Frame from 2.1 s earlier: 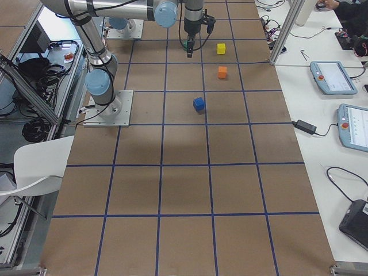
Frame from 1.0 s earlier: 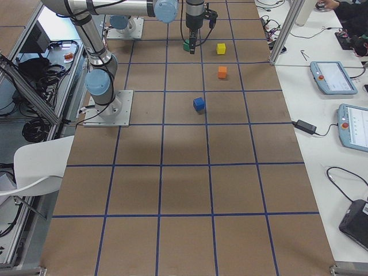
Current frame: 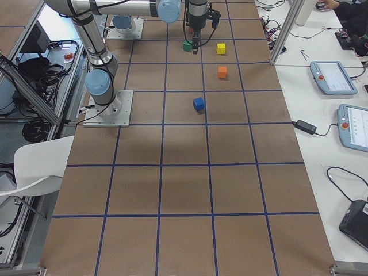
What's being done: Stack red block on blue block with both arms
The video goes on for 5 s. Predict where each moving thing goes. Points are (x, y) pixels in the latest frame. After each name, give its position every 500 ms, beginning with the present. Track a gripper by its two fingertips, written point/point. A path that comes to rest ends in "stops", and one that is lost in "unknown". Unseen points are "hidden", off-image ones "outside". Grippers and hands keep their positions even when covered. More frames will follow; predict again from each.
red block: (193, 29) hidden hidden hidden hidden (205, 33) (204, 47) (203, 59) stops
robot's left gripper: (188, 18)/(187, 25) (189, 20)/(187, 27) (191, 23)/(189, 29) (194, 22)/(193, 27) (199, 19)/(199, 24) (203, 34)/(204, 38) (202, 49)/(203, 54) (201, 52)/(202, 58) (205, 41)/(206, 49) (205, 14)/(205, 21) outside/(200, 3)

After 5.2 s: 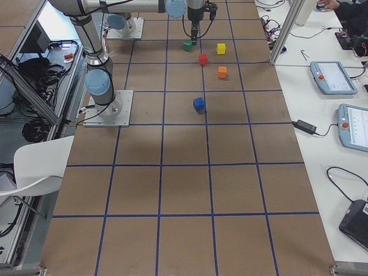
red block: (203, 59) (203, 59) (203, 59) (203, 59) (203, 59) (203, 59) (203, 59) (203, 59) (204, 57) (203, 57) (200, 66)
robot's right gripper: (196, 34)/(194, 45) (199, 34)/(198, 45) (201, 35)/(200, 45) (202, 37)/(202, 47) (205, 41)/(205, 51) (206, 44)/(206, 54) (204, 49)/(205, 58) (204, 53)/(204, 62) stops

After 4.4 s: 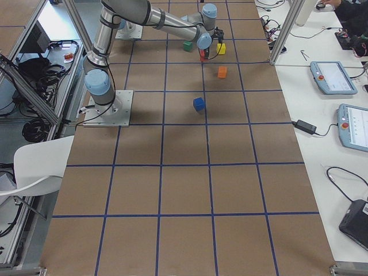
red block: (204, 56) (201, 64) (197, 72) (197, 80) (199, 88) (200, 95) (200, 97) stops
robot's right gripper: (205, 53)/(205, 59) (206, 52)/(205, 58) (200, 67)/(200, 74) (198, 85)/(200, 92) (200, 90)/(203, 97) (201, 91)/(204, 98) (201, 92)/(204, 99) (201, 93)/(204, 100) stops

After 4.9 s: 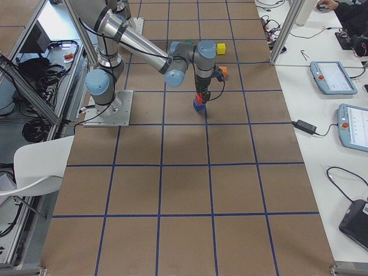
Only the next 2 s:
robot's right gripper: (199, 93)/(204, 103) (194, 82)/(200, 93) (188, 63)/(190, 76) (187, 51)/(187, 62) (188, 44)/(187, 55)

